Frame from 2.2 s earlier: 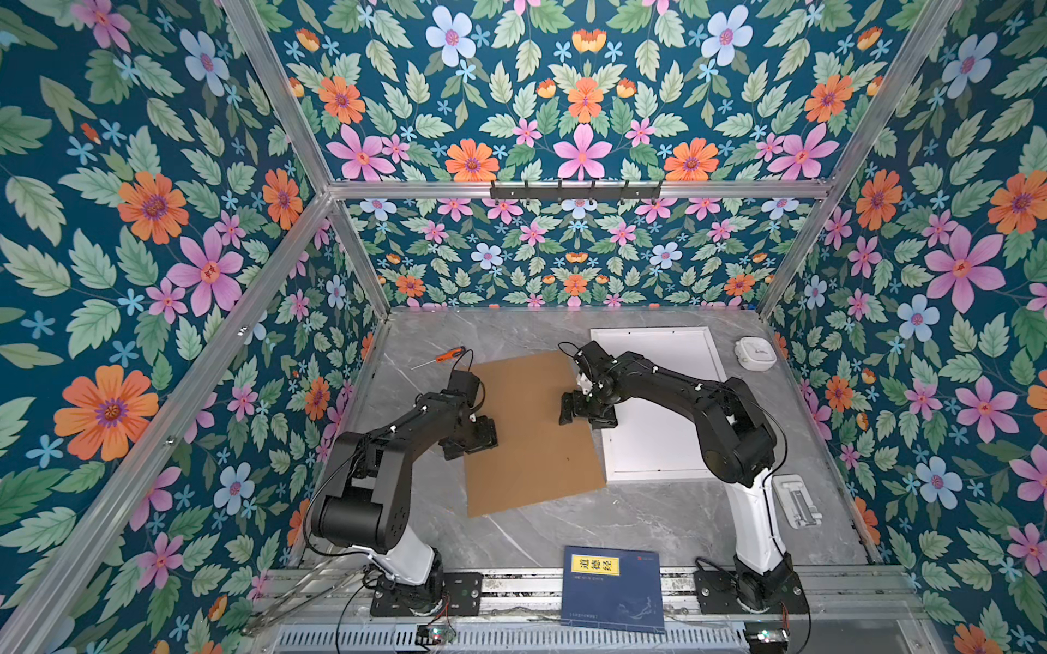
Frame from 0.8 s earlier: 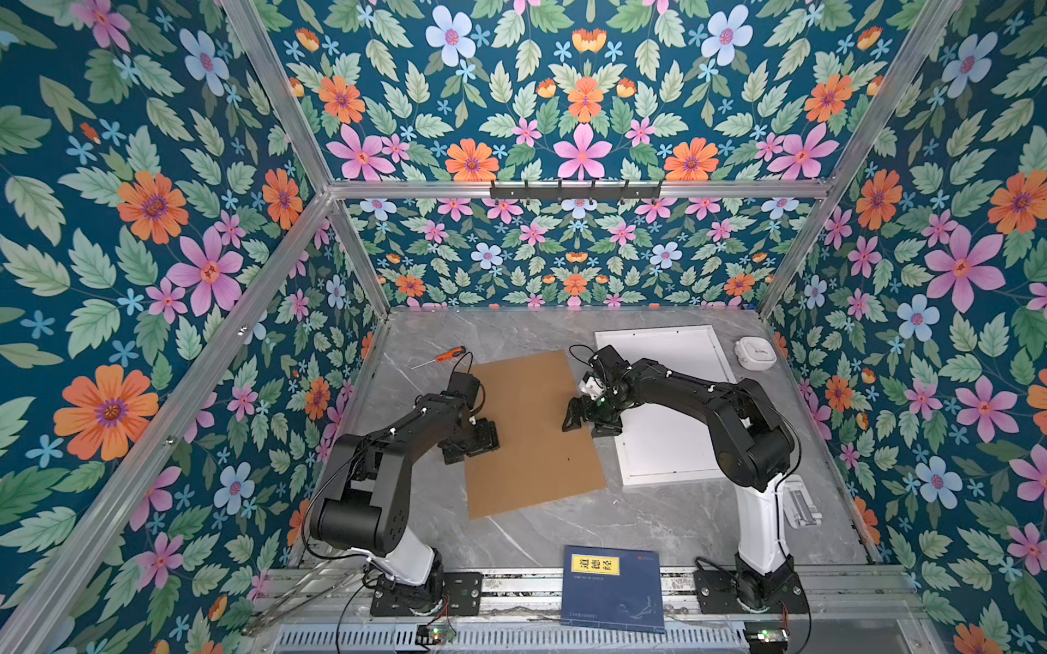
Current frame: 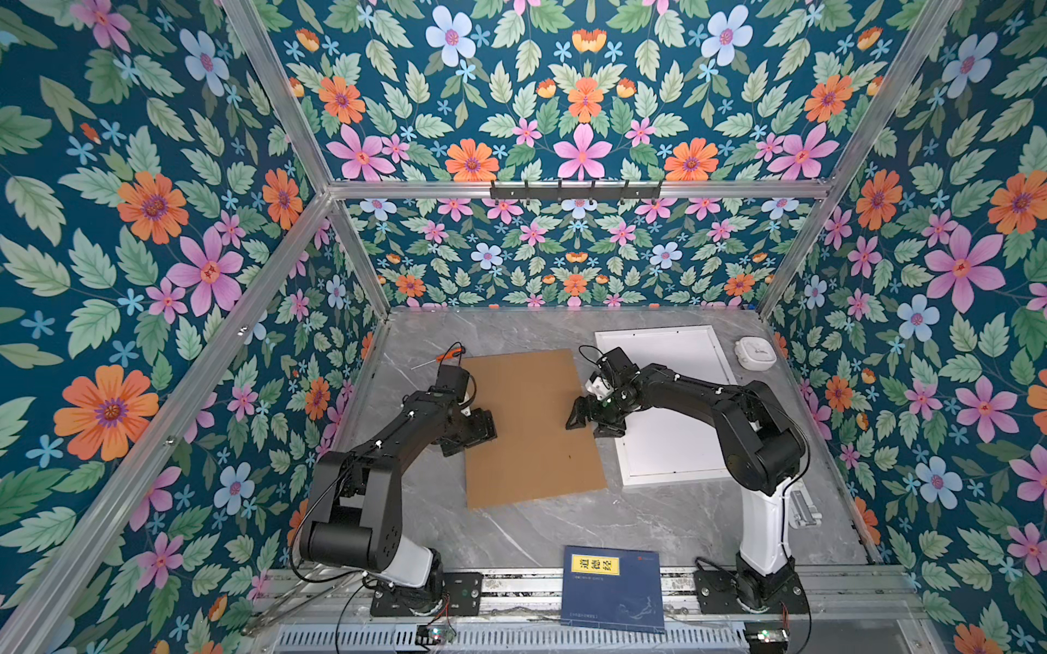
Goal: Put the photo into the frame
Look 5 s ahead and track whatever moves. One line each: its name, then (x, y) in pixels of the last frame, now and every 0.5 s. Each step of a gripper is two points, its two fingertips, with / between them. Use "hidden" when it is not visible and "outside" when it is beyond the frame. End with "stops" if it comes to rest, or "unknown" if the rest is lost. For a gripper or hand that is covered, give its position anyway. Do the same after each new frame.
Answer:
brown backing board: (530, 423) (528, 420) (529, 412) (530, 404) (526, 399) (523, 397) (525, 396) (530, 383) (537, 370) (543, 359) (549, 358)
robot's left gripper: (470, 446)/(498, 435) (468, 438)/(496, 425) (471, 426)/(497, 412) (475, 412)/(496, 398) (480, 410)/(496, 396) (485, 414)/(496, 401) (483, 411)/(486, 408) (486, 399)/(486, 399) (491, 385)/(491, 385) (497, 378)/(497, 378) (499, 380)/(499, 380)
robot's right gripper: (568, 427)/(594, 435) (568, 426)/(593, 436) (569, 425)/(592, 435) (569, 423)/(590, 434) (567, 420)/(587, 431) (565, 418)/(584, 429) (566, 416)/(586, 427) (582, 394)/(600, 407) (603, 386)/(615, 403) (601, 378)/(604, 393) (602, 374)/(602, 382)

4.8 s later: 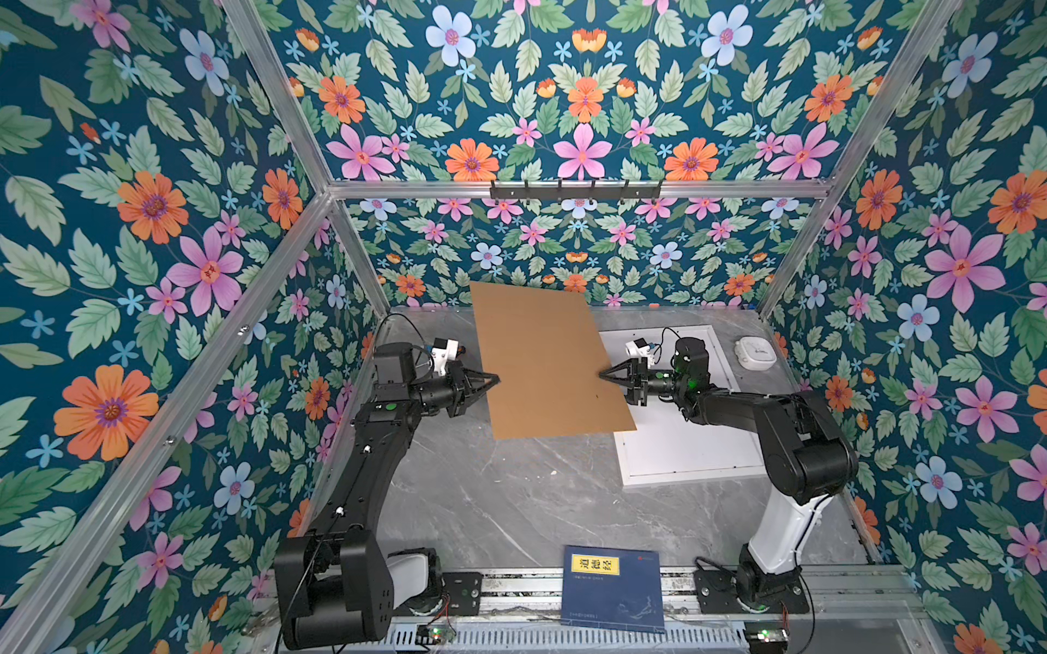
brown backing board: (546, 358) (556, 358) (578, 357) (633, 351) (700, 358) (719, 355) (727, 354) (705, 358) (694, 359) (711, 359) (710, 360)
robot's left gripper: (499, 378)/(499, 378) (498, 387)/(500, 380) (481, 408)/(497, 391) (527, 415)/(547, 405) (574, 415)/(594, 409) (599, 418)/(617, 414) (605, 419)/(617, 417) (584, 420)/(588, 420) (558, 420)/(568, 418) (588, 413)/(605, 411) (595, 415)/(601, 415)
robot's right gripper: (601, 373)/(602, 385) (605, 373)/(605, 374) (632, 361)/(632, 362) (680, 366)/(681, 367) (737, 378)/(738, 379) (757, 377)/(758, 378) (757, 376)/(758, 377) (735, 378)/(736, 379) (730, 375)/(731, 376) (747, 374)/(748, 375) (745, 380)/(746, 381)

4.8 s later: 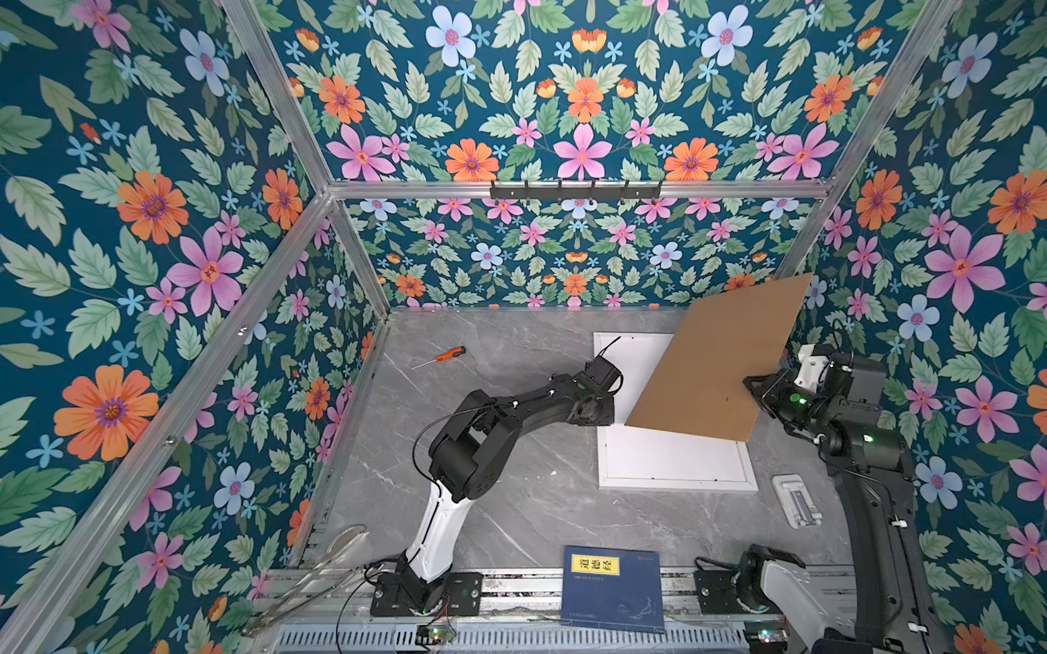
brown backing board: (715, 360) (702, 361) (647, 367) (630, 379) (621, 389) (604, 393) (598, 395) (591, 397) stops
white picture frame: (664, 407) (651, 415) (606, 415) (592, 412) stops
robot's left gripper: (594, 416)/(606, 416) (582, 417)/(585, 417) (540, 430)/(544, 430) (523, 425)/(527, 425) (513, 417)/(530, 417) (492, 421)/(514, 416) (495, 427)/(517, 421) stops
robot's right gripper: (746, 378)/(747, 379) (736, 381)/(737, 382) (694, 380)/(694, 381) (674, 390)/(675, 391) (665, 395)/(665, 396) (649, 397)/(649, 397) (637, 397)/(638, 398) (633, 403)/(633, 404) (631, 409)/(635, 414) (630, 411)/(638, 417) (629, 411)/(642, 421)

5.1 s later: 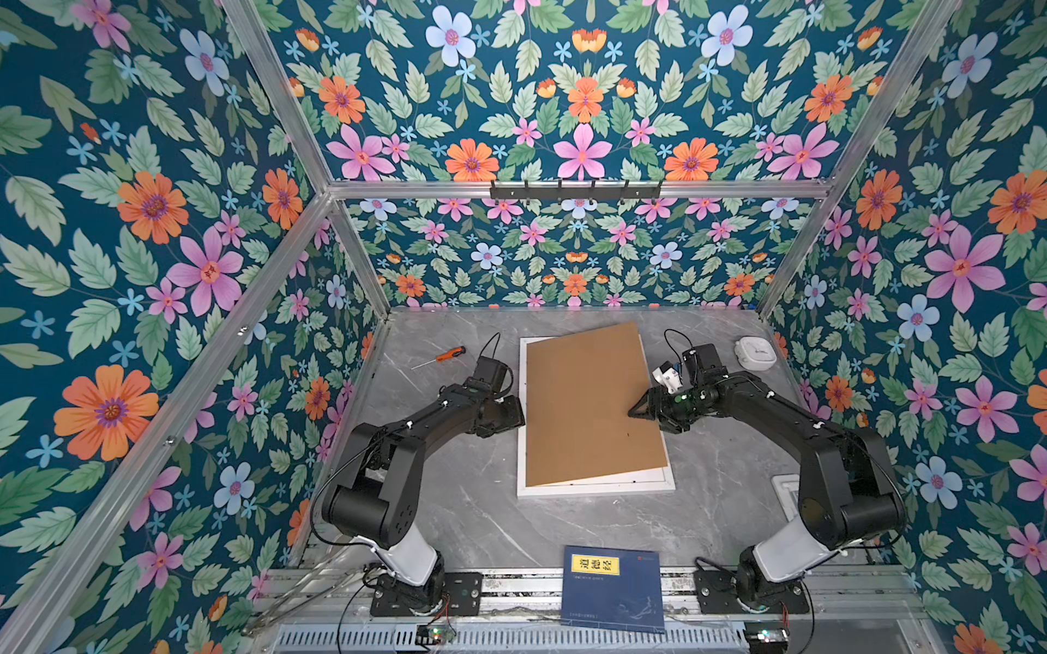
robot's right gripper: (629, 413)/(644, 423) (632, 421)/(651, 431) (636, 424)/(657, 433) (640, 421)/(664, 431) (633, 452)/(667, 464) (616, 481)/(653, 493) (609, 476)/(645, 490) (608, 472)/(643, 486) (607, 469)/(643, 485) (605, 457)/(639, 472) (607, 438)/(640, 453)

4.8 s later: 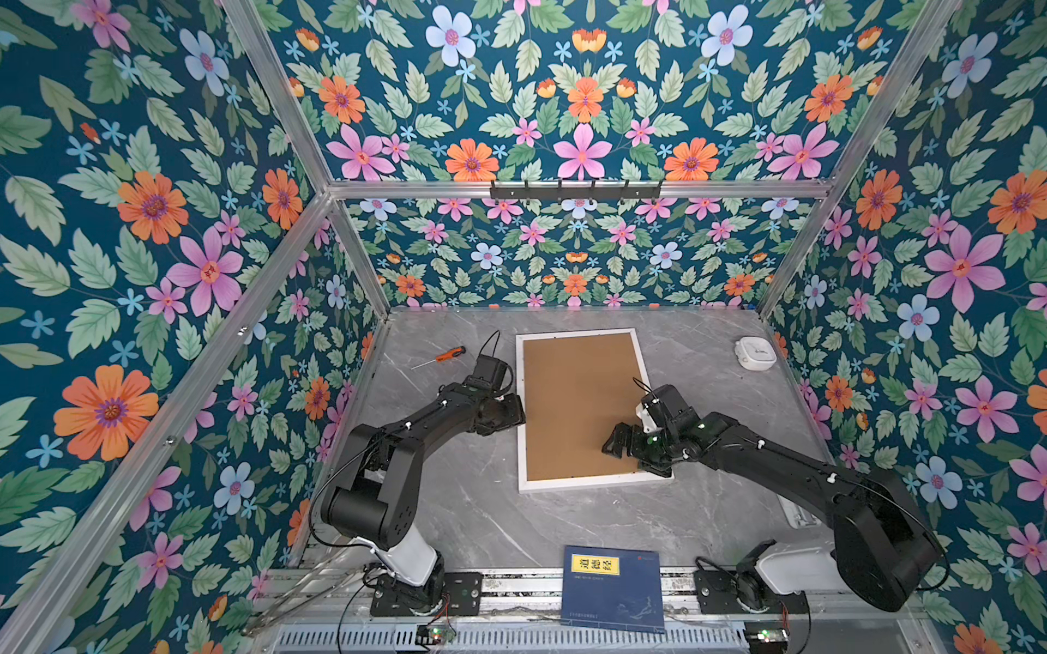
robot's right gripper: (604, 450)/(637, 464) (622, 423)/(656, 439) (633, 405)/(665, 420) (627, 371)/(656, 384) (617, 344)/(643, 355) (612, 343)/(637, 353) (608, 346)/(632, 352) (607, 351)/(636, 356) (600, 385)/(630, 388) (599, 390)/(629, 393) (617, 410)/(650, 419)

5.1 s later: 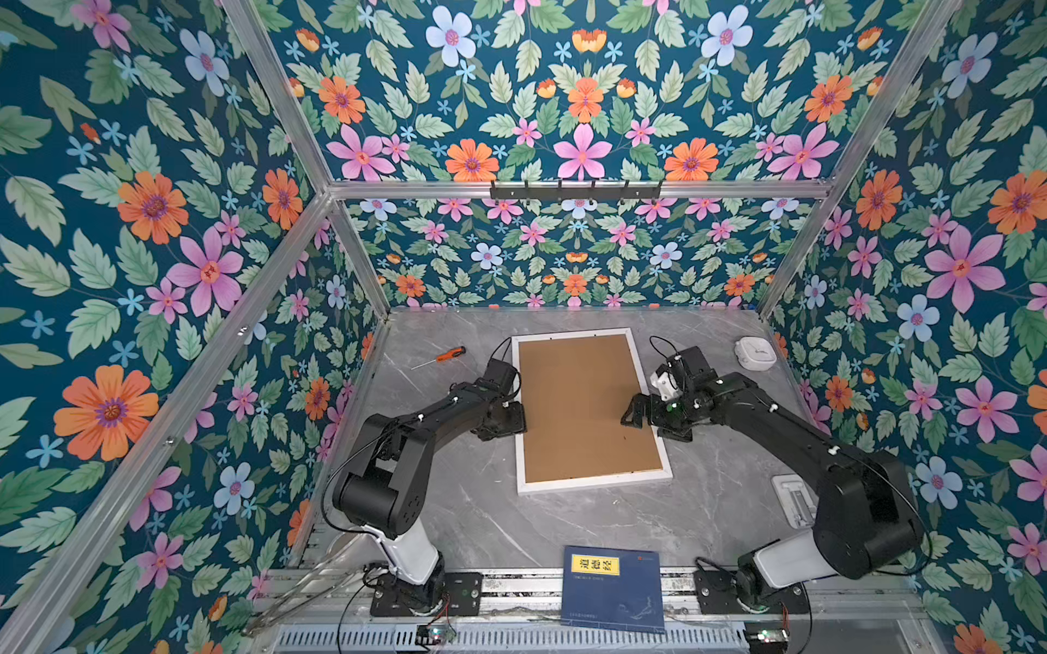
robot's left gripper: (500, 431)/(522, 426) (506, 432)/(523, 428) (510, 432)/(523, 429) (510, 432)/(524, 429) (508, 432)/(524, 429) (501, 435)/(526, 430) (501, 444)/(528, 440) (499, 453)/(526, 450) stops
robot's right gripper: (623, 421)/(656, 432) (637, 455)/(669, 478) (629, 449)/(657, 477) (616, 444)/(642, 473) (610, 445)/(636, 474) (610, 429)/(637, 453) (633, 430)/(664, 446) (631, 439)/(662, 453) (623, 444)/(656, 453) (624, 447)/(660, 453) (631, 446)/(668, 455)

